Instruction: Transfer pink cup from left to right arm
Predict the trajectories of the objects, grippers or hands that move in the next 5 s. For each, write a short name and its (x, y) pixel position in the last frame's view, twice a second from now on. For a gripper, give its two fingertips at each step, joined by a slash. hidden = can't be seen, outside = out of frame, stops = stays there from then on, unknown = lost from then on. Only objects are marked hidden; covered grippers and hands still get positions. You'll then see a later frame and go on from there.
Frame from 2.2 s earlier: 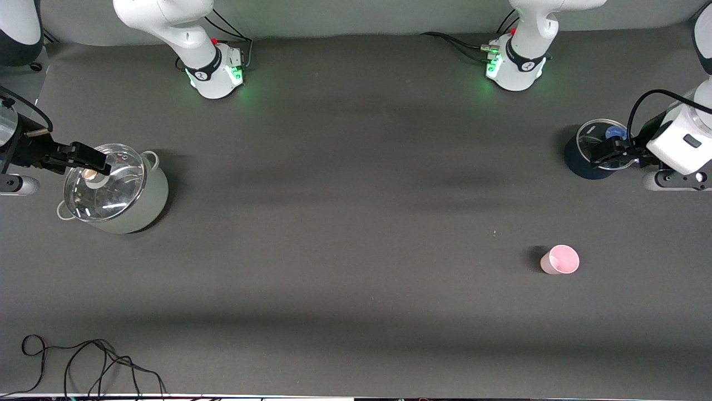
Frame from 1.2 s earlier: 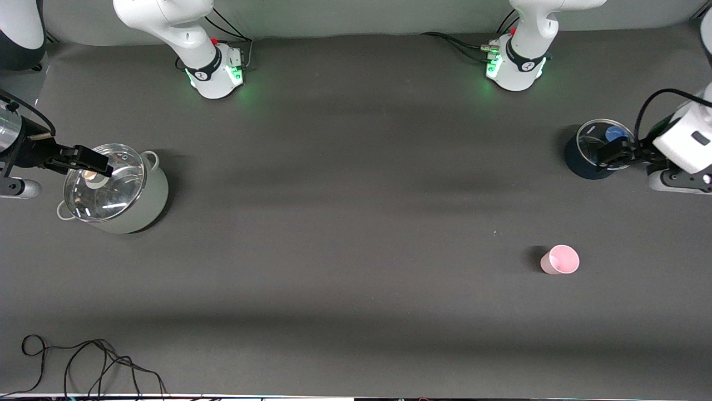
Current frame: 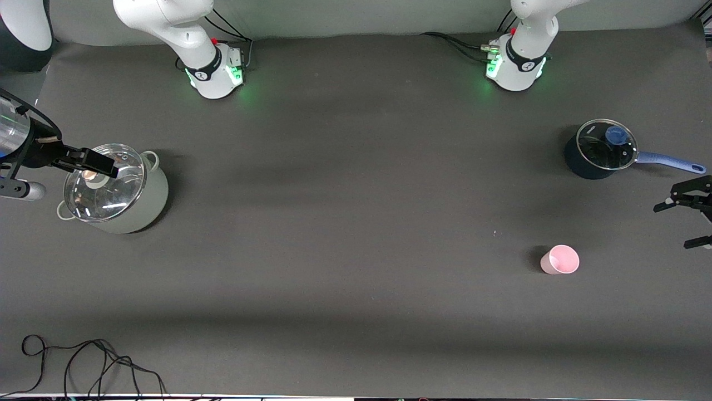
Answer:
pink cup: (560, 260) (560, 260) (560, 260) (560, 260) (560, 260) (560, 260) (560, 260) (560, 262) (559, 275) (505, 262) (436, 226)
robot's left gripper: (655, 211)/(683, 244) (634, 224)/(652, 258) (594, 235)/(607, 267) (579, 239)/(594, 268) (563, 244)/(577, 272) (549, 246)/(562, 274) (545, 249)/(559, 277) (545, 256)/(555, 275) (544, 269)/(556, 290) (491, 262)/(506, 283) (418, 218)/(434, 239)

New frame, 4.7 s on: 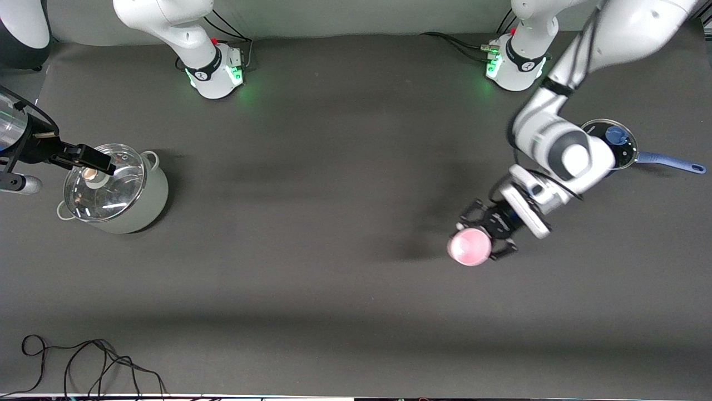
pink cup: (469, 246) (407, 208) (377, 191) (359, 180) (354, 177) stops
robot's left gripper: (453, 241)/(469, 262) (395, 202)/(410, 224) (362, 186)/(378, 208) (345, 173)/(362, 197) stops
robot's right gripper: (74, 166)/(112, 171) (74, 166)/(112, 171) (74, 166)/(112, 171) (74, 166)/(112, 171) (95, 166)/(131, 170) (153, 147)/(184, 162) (225, 129)/(252, 152) (285, 141)/(307, 169) (313, 149)/(338, 175) (323, 152)/(350, 176) (332, 163)/(346, 175)

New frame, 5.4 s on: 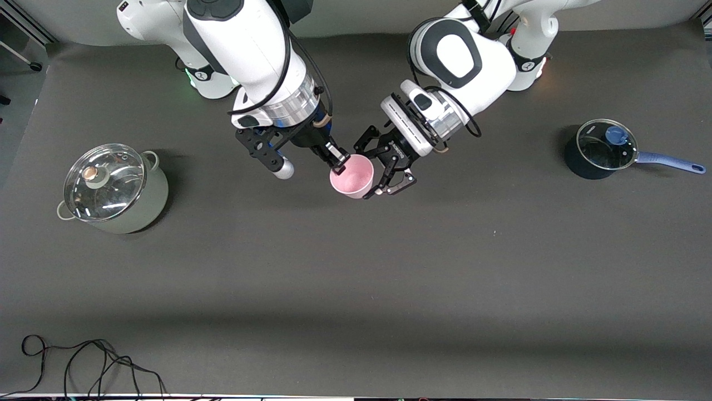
pink cup: (353, 176) (348, 180) (338, 186) (270, 196) (196, 203) (182, 218) (196, 227) (203, 228) stops
robot's left gripper: (347, 174)/(364, 197) (347, 174)/(365, 198) (348, 172)/(371, 202) (385, 205)/(416, 234) (430, 236)/(458, 262) (438, 231)/(460, 261) (471, 210)/(488, 238) (514, 178)/(542, 198) (558, 164)/(596, 174) (586, 162)/(631, 163) (596, 161)/(642, 160)
robot's right gripper: (338, 169)/(341, 171) (338, 169)/(340, 171) (327, 178)/(328, 179) (257, 194)/(259, 195) (169, 200)/(171, 200) (163, 220)/(165, 220) (182, 226)/(184, 226) (189, 226)/(191, 226) (179, 223)/(195, 226) (130, 204)/(163, 206) (69, 174)/(108, 178)

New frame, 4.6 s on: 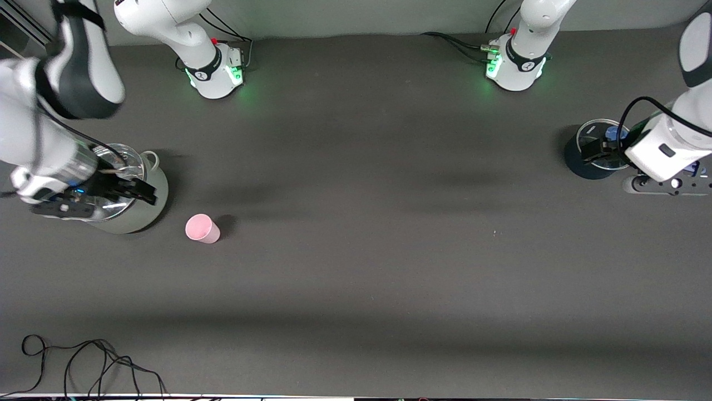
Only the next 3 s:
robot's left gripper: (586, 160)/(631, 161) (600, 162)/(646, 161) (604, 163)/(650, 163) (599, 162)/(645, 163) stops
robot's right gripper: (119, 199)/(153, 201) (65, 169)/(104, 173) (54, 164)/(92, 171) (55, 164)/(93, 171) (59, 165)/(98, 170) (56, 163)/(95, 168) (65, 163)/(106, 166)

